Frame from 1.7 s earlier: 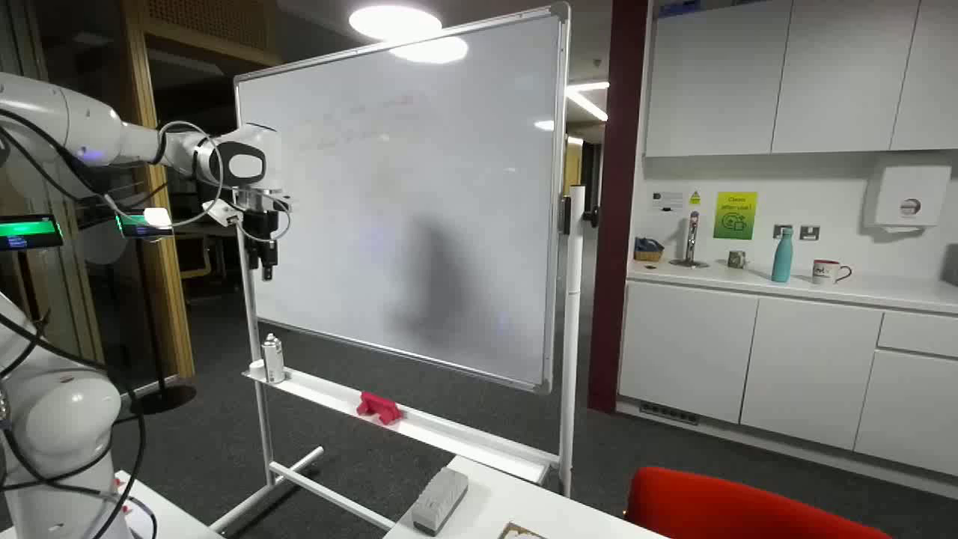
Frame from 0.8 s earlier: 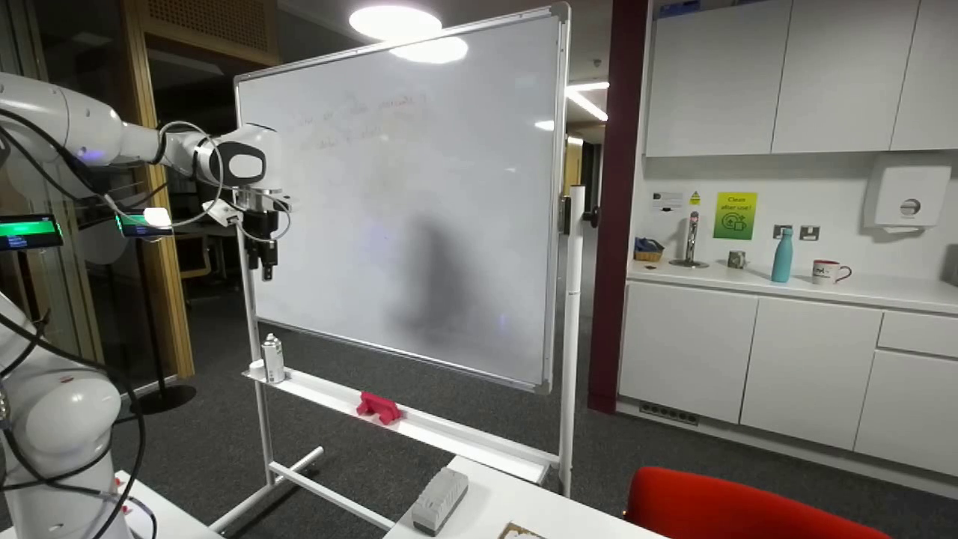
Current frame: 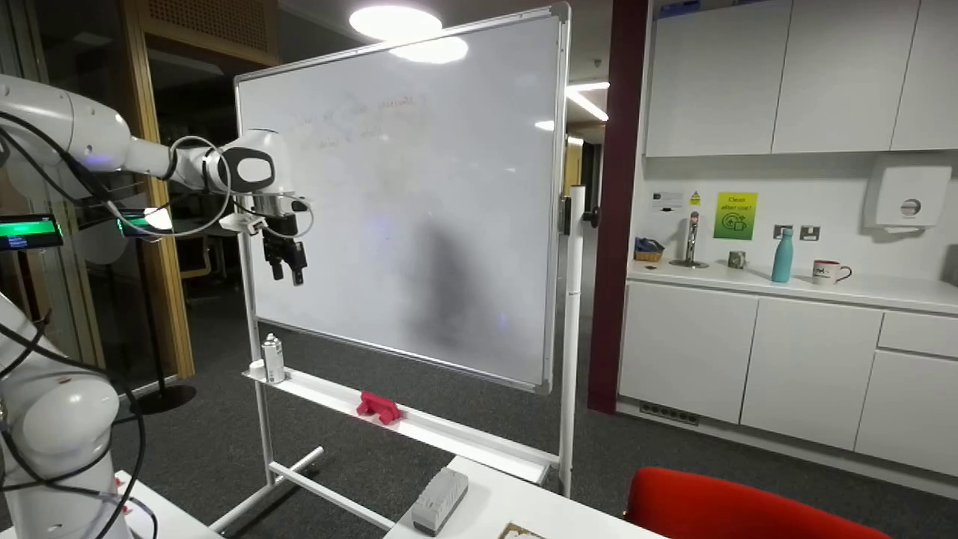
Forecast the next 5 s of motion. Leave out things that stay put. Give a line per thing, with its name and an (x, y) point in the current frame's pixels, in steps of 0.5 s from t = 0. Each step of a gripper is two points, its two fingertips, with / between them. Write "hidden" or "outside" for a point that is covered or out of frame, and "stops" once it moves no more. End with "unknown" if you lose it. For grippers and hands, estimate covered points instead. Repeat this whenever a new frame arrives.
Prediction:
gripper: (302, 285)/(283, 280) (337, 313)/(317, 304) (355, 334)/(334, 322) (357, 333)/(336, 322) (400, 357)/(370, 353) (422, 395)/(390, 381) (464, 423)/(430, 411) (473, 435)/(438, 424) (473, 437)/(437, 427) (473, 477)/(436, 467) (466, 492)/(431, 482)

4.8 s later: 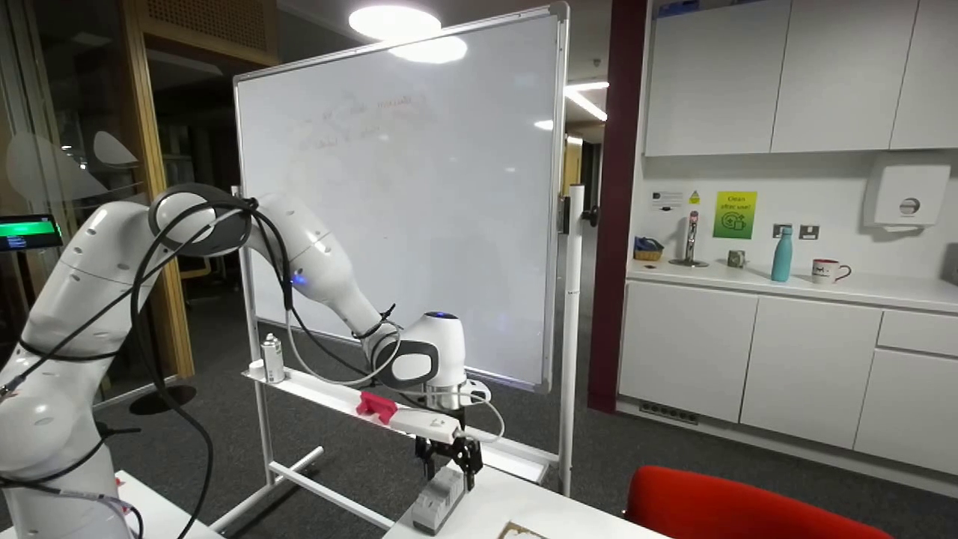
grey whiteboard eraser: (440, 500) (440, 500) (440, 500) (440, 500) (440, 500) (440, 502) (442, 497) (438, 466) (423, 422) (392, 400) (366, 390)
gripper: (469, 491)/(433, 480) (463, 492)/(428, 482) (458, 495)/(421, 485) (457, 494)/(420, 485) (463, 498)/(425, 490) (458, 507)/(425, 500) (455, 507)/(430, 502) (455, 472)/(431, 469) (437, 424)/(413, 423) (403, 400)/(379, 401) (374, 391)/(352, 393)

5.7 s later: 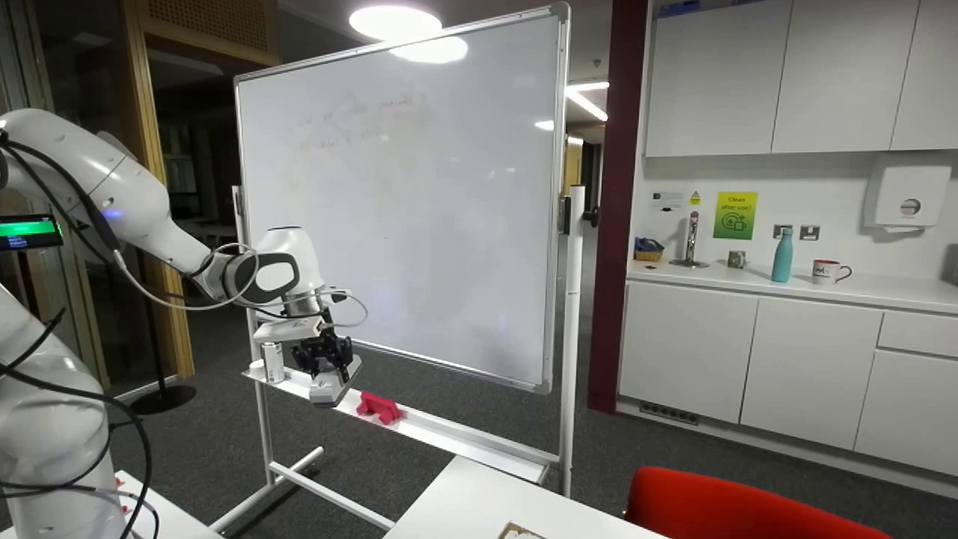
grey whiteboard eraser: (335, 380) (335, 380) (334, 381) (327, 346) (318, 297) (309, 254) (301, 216) (306, 201) (311, 186) (317, 170) (328, 140)
gripper: (346, 383)/(324, 386) (346, 384)/(324, 386) (345, 384)/(324, 386) (343, 362)/(322, 366) (328, 299)/(310, 306) (323, 251)/(306, 259) (313, 215)/(297, 225) (311, 195)/(296, 206) (314, 201)/(299, 211) (327, 171)/(313, 180) (337, 143)/(325, 152)

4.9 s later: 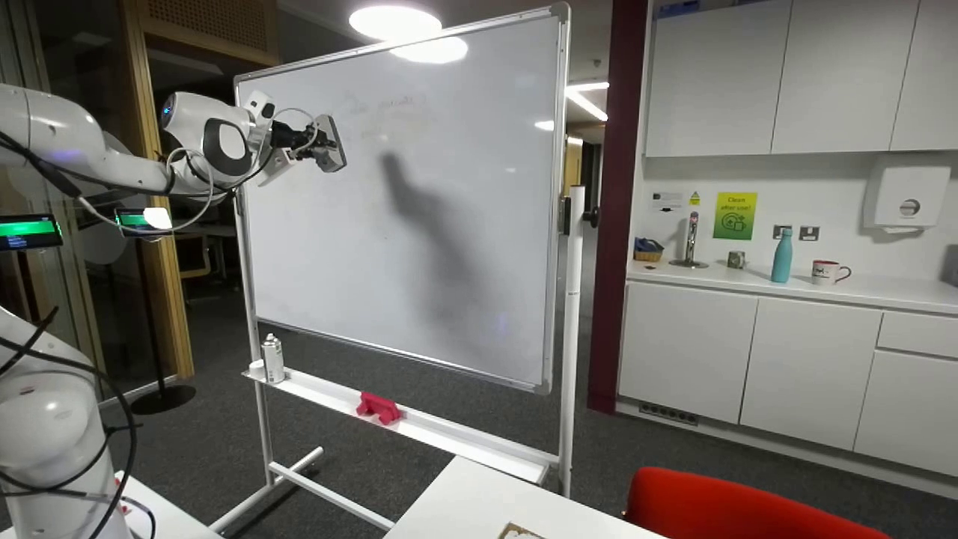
grey whiteboard eraser: (328, 142) (330, 133) (343, 123) (346, 125) (352, 128) (360, 129) (366, 127) (374, 121) (387, 111) (391, 116) (373, 119)
gripper: (337, 147)/(324, 156) (338, 136)/(327, 146) (351, 124)/(340, 135) (352, 127)/(342, 138) (360, 130)/(350, 141) (370, 133)/(361, 145) (373, 128)/(365, 140) (380, 121)/(371, 133) (397, 116)/(387, 125) (402, 119)/(390, 126) (380, 122)/(367, 130)

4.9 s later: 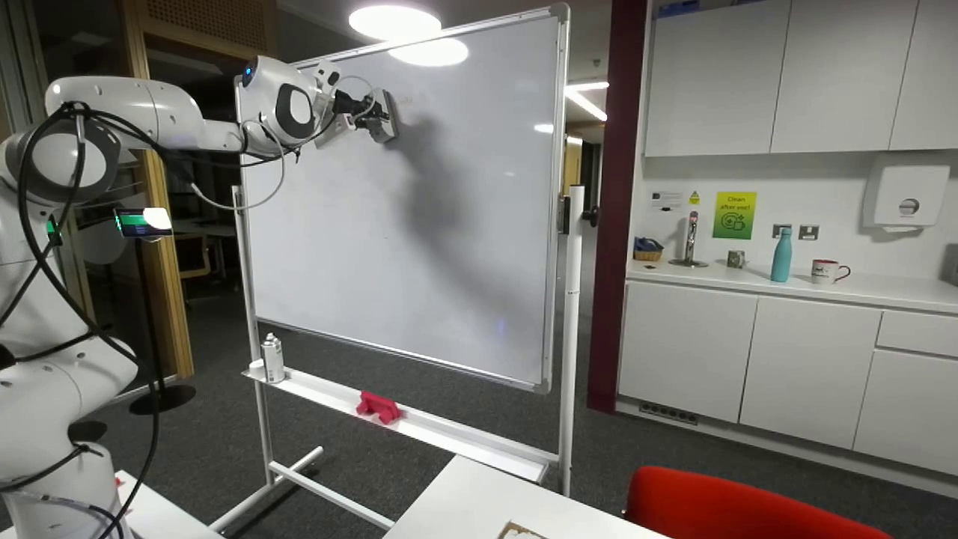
grey whiteboard eraser: (380, 117) (352, 127) (359, 124) (394, 103) (416, 100) (412, 101) (408, 102) (404, 103) stops
gripper: (390, 119)/(377, 128) (362, 130)/(349, 138) (371, 127)/(357, 133) (405, 108)/(390, 113) (427, 107)/(411, 113) (410, 112)/(395, 119) (397, 111)/(382, 119) (419, 105)/(403, 113) (430, 105)/(414, 112) (420, 105)/(405, 116) (407, 108)/(393, 119)

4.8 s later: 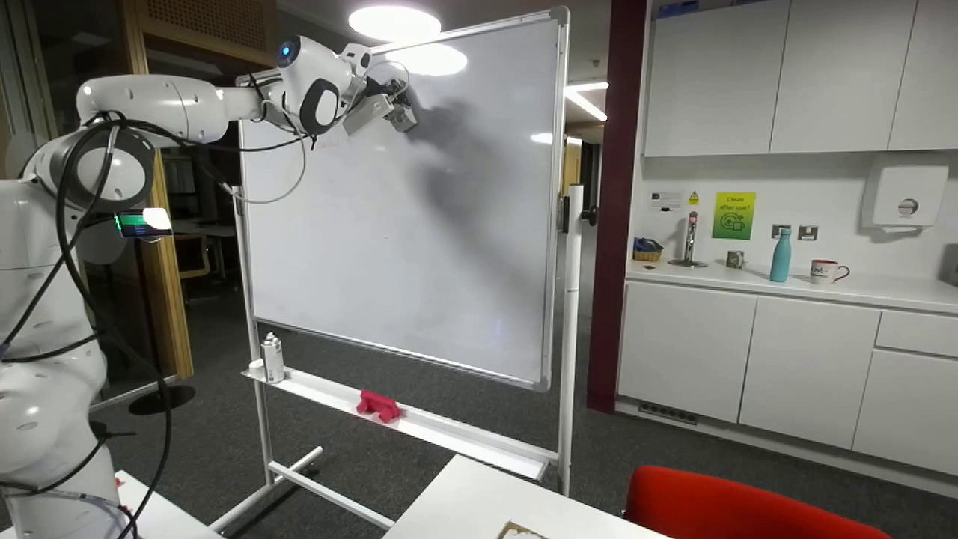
grey whiteboard eraser: (398, 106) (398, 106) (402, 105) (413, 101) (424, 97) (400, 106) (363, 119) (339, 137) (339, 135) (356, 122) (374, 108)
gripper: (410, 107)/(395, 118) (407, 107)/(393, 119) (414, 105)/(399, 115) (430, 100)/(414, 108) (440, 97)/(424, 105) (426, 100)/(411, 110) (375, 117)/(362, 129) (347, 138)/(334, 150) (346, 135)/(335, 148) (363, 116)/(353, 131) (383, 103)/(373, 117)

